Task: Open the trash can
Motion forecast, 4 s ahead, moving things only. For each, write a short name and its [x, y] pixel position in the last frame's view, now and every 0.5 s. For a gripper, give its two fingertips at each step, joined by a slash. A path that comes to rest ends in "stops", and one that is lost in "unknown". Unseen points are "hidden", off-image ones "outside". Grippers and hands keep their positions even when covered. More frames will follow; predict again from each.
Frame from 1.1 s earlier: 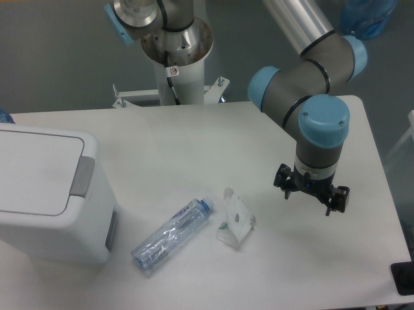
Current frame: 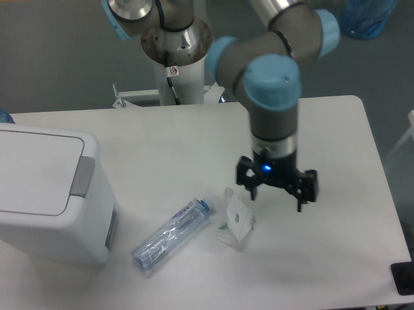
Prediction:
gripper: [299, 209]/[256, 199] [247, 192]/[200, 185] [179, 183]/[130, 174] [156, 190]/[109, 181] [150, 189]/[101, 179] [142, 188]/[92, 179] [137, 189]/[87, 181] [137, 190]/[88, 182] [162, 190]/[112, 184]

